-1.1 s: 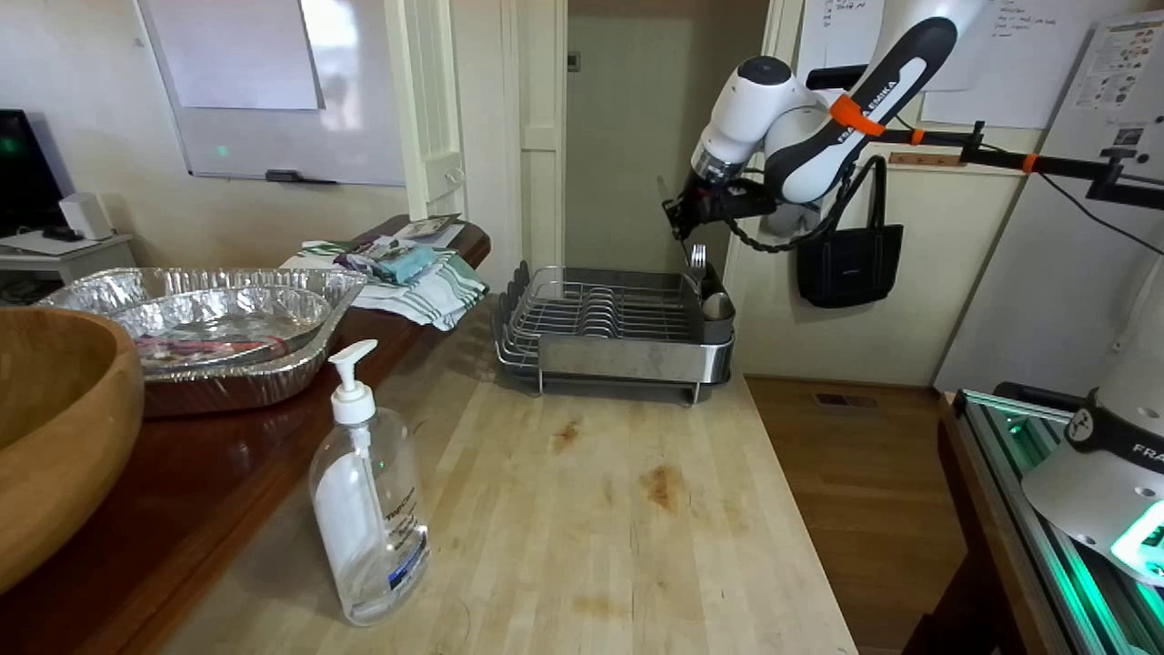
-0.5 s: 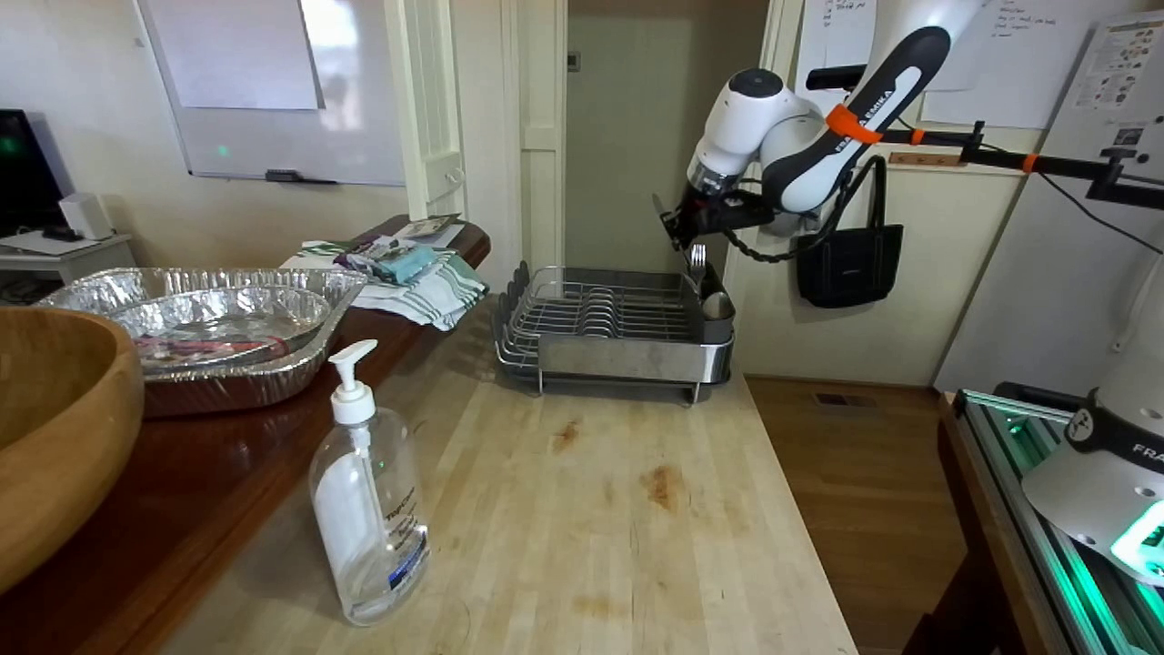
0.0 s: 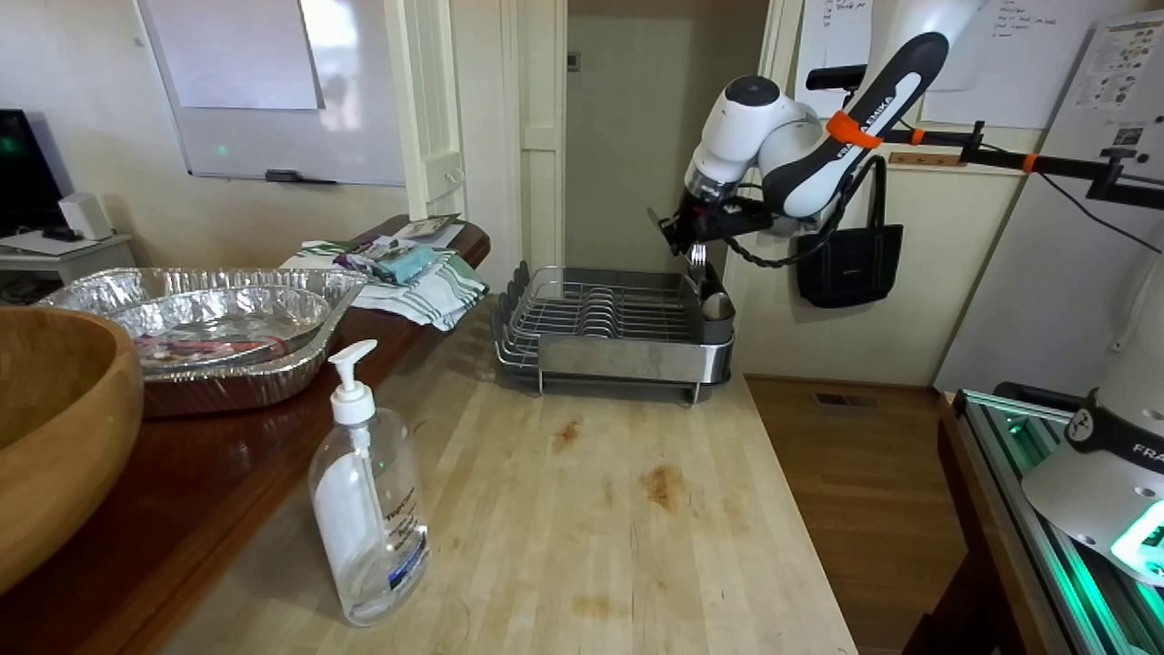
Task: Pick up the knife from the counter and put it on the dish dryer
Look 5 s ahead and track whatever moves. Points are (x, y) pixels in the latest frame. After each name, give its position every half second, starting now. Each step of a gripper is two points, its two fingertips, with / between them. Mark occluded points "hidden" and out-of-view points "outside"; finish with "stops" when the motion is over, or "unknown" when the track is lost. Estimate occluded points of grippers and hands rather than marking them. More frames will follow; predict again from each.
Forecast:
gripper: (681, 251)/(674, 253) (681, 251)/(674, 253) (681, 252)/(675, 254) (687, 253)/(680, 255) (690, 251)/(683, 253) (693, 250)/(685, 252) (712, 249)/(680, 260) (718, 234)/(674, 246) (724, 204)/(680, 213) (725, 182)/(681, 187) (732, 190)/(693, 198)

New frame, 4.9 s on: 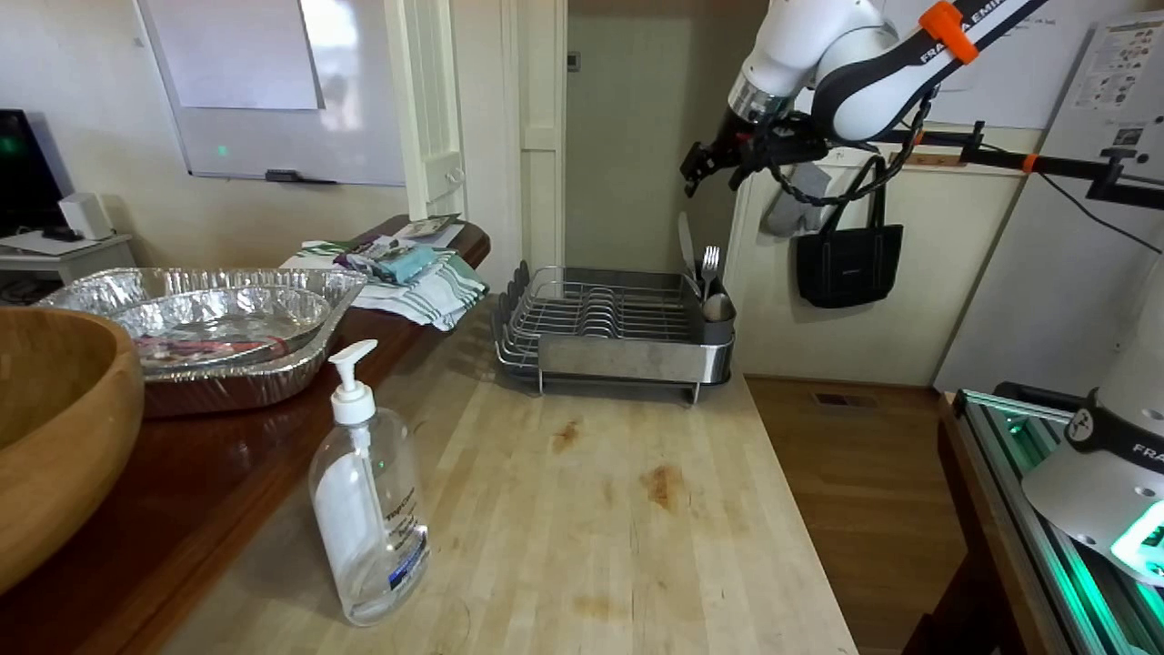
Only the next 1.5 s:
gripper: (730, 188)/(689, 194) (746, 177)/(712, 189) (762, 155)/(735, 172) (744, 153)/(728, 169)

